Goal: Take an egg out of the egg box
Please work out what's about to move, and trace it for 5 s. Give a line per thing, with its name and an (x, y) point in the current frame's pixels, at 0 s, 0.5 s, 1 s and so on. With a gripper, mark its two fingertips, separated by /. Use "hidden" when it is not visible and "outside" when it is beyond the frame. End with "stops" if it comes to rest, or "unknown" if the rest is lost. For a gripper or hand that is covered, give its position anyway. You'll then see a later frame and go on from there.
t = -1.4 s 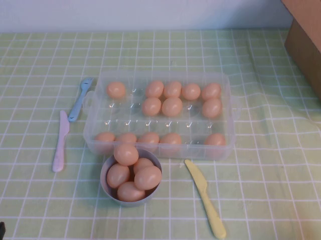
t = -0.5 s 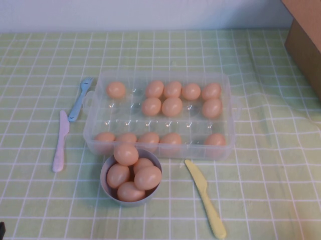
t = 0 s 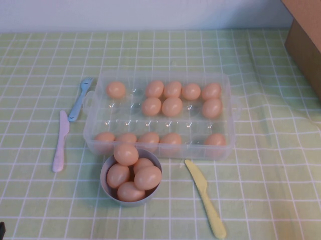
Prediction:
robot's right gripper: outside outside outside (238, 161)/(238, 161) (198, 150)/(198, 150) (170, 130)/(186, 124) (162, 112)/(182, 108) (165, 106)/(184, 104) (163, 107)/(182, 104) stops

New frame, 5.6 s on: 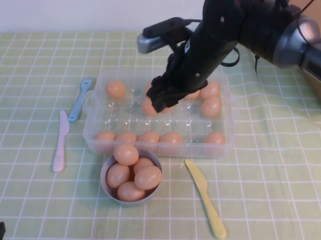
brown egg: (165, 101) (131, 169) (125, 186) (123, 181) (122, 180) (121, 178) (120, 178) (114, 181) stops
robot's right gripper: (158, 106)/(175, 97) (135, 181)/(137, 156) (125, 199)/(122, 175) (118, 189)/(117, 166) (123, 190)/(122, 167) (124, 187)/(123, 165) (124, 187)/(123, 165) (122, 185)/(121, 157) (133, 170)/(137, 149) (178, 151)/(178, 150) (220, 139)/(220, 139)

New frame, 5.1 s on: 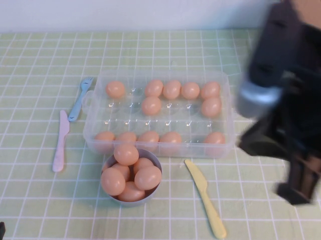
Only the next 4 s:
robot's right gripper: (247, 145)/(247, 145) outside outside outside outside outside stops

